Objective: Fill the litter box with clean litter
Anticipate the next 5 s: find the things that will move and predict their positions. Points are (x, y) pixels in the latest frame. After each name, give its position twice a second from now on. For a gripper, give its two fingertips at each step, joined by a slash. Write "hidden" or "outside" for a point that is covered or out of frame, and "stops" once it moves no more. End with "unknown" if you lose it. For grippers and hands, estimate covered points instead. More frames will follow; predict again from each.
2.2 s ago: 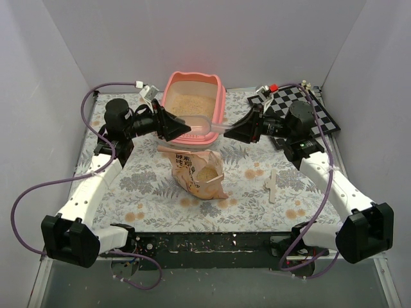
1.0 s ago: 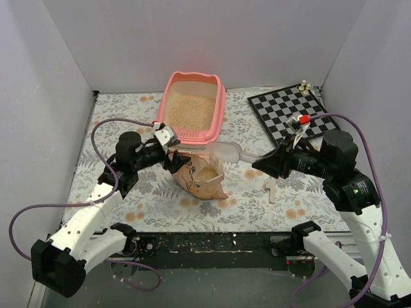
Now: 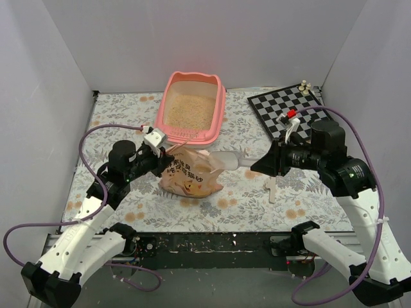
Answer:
clear plastic scoop: (230, 161) (215, 167) (209, 170) (206, 172) hidden hidden hidden hidden hidden hidden hidden
orange litter bag: (191, 173) (190, 177) (190, 179) (190, 180) (189, 182) (186, 184) (175, 179) stops
robot's left gripper: (173, 156)/(174, 157) (170, 164)/(171, 165) (169, 174)/(170, 175) (169, 171)/(170, 172) (172, 172)/(173, 173) (176, 171)/(176, 172) (162, 165)/(163, 165) stops
robot's right gripper: (251, 166)/(253, 165) (229, 171)/(232, 169) (226, 164)/(230, 162) (217, 173)/(221, 171) (215, 177)/(218, 176) (205, 190)/(207, 190) (183, 188)/(185, 188) (184, 186)/(185, 185) (196, 190)/(197, 190) (206, 190)/(206, 190) (214, 192)/(215, 192)

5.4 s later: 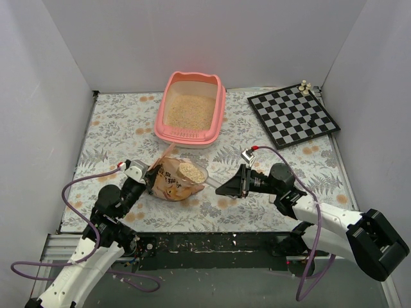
clear plastic scoop: (196, 175) (193, 153) (194, 126) (190, 108) (195, 109) (203, 111) (207, 117) (200, 147) (193, 165) (190, 171) hidden
robot's right gripper: (215, 190)/(216, 191) (211, 170)/(212, 172) (203, 140)/(204, 142) (197, 115)/(201, 117) (209, 130)/(212, 130) (212, 125)/(217, 124) (216, 132)/(221, 129) (220, 164)/(224, 161) (210, 178)/(213, 175) (196, 181)/(199, 179) (188, 181)/(191, 181)

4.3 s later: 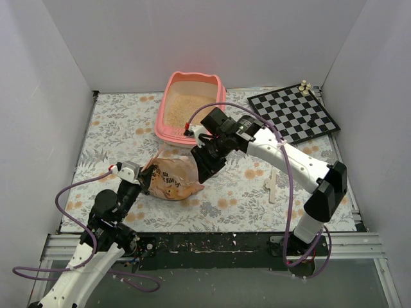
clear plastic scoop: (190, 171) hidden hidden hidden hidden (185, 180) (190, 180) (199, 176) (202, 152) (205, 125) (200, 119)
orange litter bag: (174, 179) (173, 181) (170, 183) (164, 183) (167, 184) (170, 185) stops
robot's right gripper: (200, 181)/(203, 179) (193, 179)/(196, 179) (181, 184)/(183, 184) (175, 183)/(176, 184) (182, 184)/(183, 185) (195, 184)/(195, 186) (209, 186)/(208, 186) (220, 190)/(220, 190) (222, 169)/(223, 170) (214, 132)/(217, 133) (204, 128)/(208, 128)

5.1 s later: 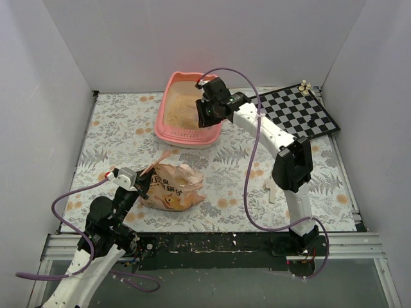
clear plastic scoop: (198, 118) hidden (203, 127) (207, 160) (202, 172) hidden (182, 176) (185, 170) (186, 166) (182, 168) (184, 171)
robot's left gripper: (152, 166)/(153, 167) (152, 166)/(153, 167) (152, 166)/(153, 167) (152, 165)/(154, 165) (152, 164)/(154, 165) (152, 165)/(154, 166) (152, 166)/(153, 167) (152, 166)/(153, 167) (151, 166)/(152, 166) (152, 162)/(154, 163) (160, 160)/(161, 160)
robot's right gripper: (201, 126)/(205, 125) (206, 127)/(211, 125) (222, 145)/(227, 141) (226, 176)/(229, 171) (212, 189)/(215, 184) (193, 186)/(196, 182) (190, 173)/(193, 172) (193, 167)/(197, 167) (192, 152)/(196, 152) (183, 165)/(187, 164) (190, 172)/(194, 172)

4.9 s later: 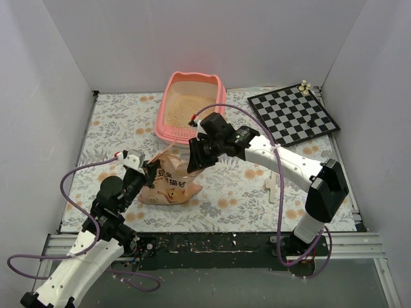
clear plastic scoop: (184, 171) hidden hidden hidden (191, 173) (200, 174) (204, 174) (207, 169) (205, 142) (200, 112) (196, 109)
robot's left gripper: (159, 160)/(160, 160) (169, 162)/(170, 162) (169, 162)/(170, 162) (167, 162)/(168, 162) (165, 161)/(167, 162) (165, 161)/(166, 162) (163, 161)/(165, 162) (161, 161)/(163, 161) (160, 161)/(161, 161) (157, 161)/(159, 161) (156, 161)/(157, 162)
robot's right gripper: (189, 171)/(193, 170) (189, 185)/(192, 185) (182, 186)/(184, 187) (193, 181)/(193, 182) (207, 174)/(207, 175) (218, 175)/(218, 176) (227, 177)/(227, 178) (230, 175)/(230, 177) (226, 148)/(226, 150) (216, 115)/(218, 117) (205, 111)/(209, 111)

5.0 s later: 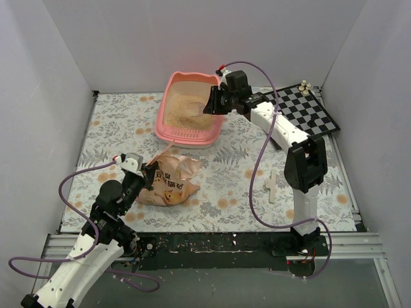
clear plastic scoop: (196, 109) (203, 114) (246, 107) (255, 141) (248, 148) (242, 148) (241, 150) (244, 154) stops
robot's left gripper: (156, 161)/(157, 162) (156, 162)/(157, 162) (155, 162)/(157, 162) (156, 161)/(157, 162) (156, 161)/(158, 162) (157, 161)/(158, 162) (158, 162)/(159, 162) (163, 163)/(164, 164) (154, 163)/(155, 163) (148, 164)/(149, 164) (145, 164)/(146, 164)
robot's right gripper: (205, 111)/(209, 111) (211, 118)/(215, 116) (249, 117)/(255, 116) (256, 150)/(261, 150) (252, 157)/(256, 158) (248, 152)/(250, 154) (247, 148)/(254, 152) (250, 141)/(260, 138) (212, 177)/(214, 163) (200, 173)/(199, 159) (187, 173)/(185, 159)

